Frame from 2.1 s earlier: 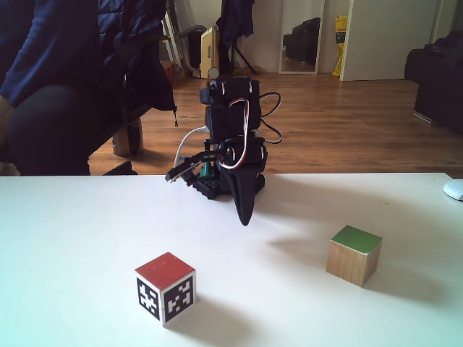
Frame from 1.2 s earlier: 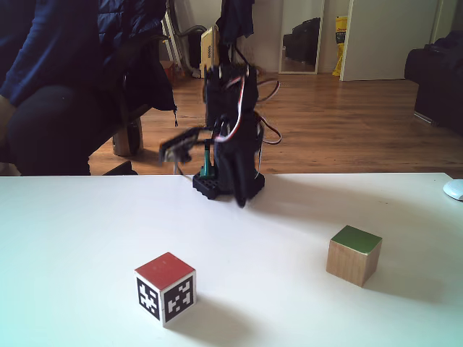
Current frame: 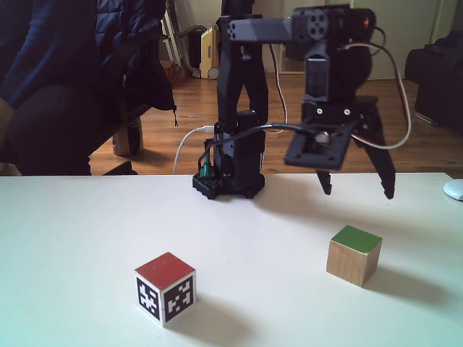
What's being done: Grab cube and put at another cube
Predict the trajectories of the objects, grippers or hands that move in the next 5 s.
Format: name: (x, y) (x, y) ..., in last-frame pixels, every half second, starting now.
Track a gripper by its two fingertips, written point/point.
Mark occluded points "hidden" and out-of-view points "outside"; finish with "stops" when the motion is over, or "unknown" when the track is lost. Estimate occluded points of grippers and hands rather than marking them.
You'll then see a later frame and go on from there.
wooden cube with green top: (354, 255) (354, 255) (354, 255) (354, 255) (352, 255) (350, 252) (335, 238) (294, 208) (224, 184) (186, 180) (180, 202)
gripper: (332, 195)/(385, 203) (336, 218)/(387, 234) (333, 233)/(384, 254) (331, 244)/(377, 271) (336, 247)/(373, 268) (336, 248)/(367, 266) (335, 230)/(365, 248) (286, 209)/(305, 225) (223, 181)/(226, 194) (187, 181)/(179, 193) (168, 202)/(154, 219)

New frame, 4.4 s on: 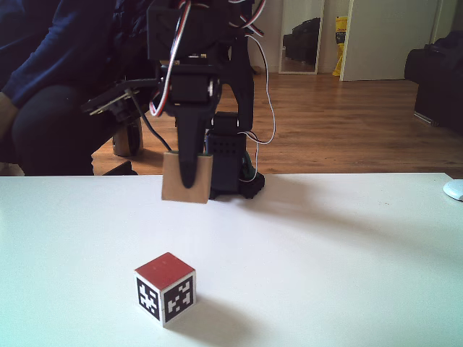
wooden cube with green top: (187, 176) (181, 198) (175, 220) (171, 241) (169, 246) (169, 247) stops
gripper: (195, 179)/(188, 191) (167, 201)/(152, 217) (186, 213)/(173, 233) (181, 234)/(166, 257) (182, 240)/(167, 264) (182, 241)/(167, 266) (183, 245)/(164, 276) (189, 233)/(168, 267) (217, 151)/(206, 156) (240, 95)/(242, 61) (249, 158)/(254, 139)

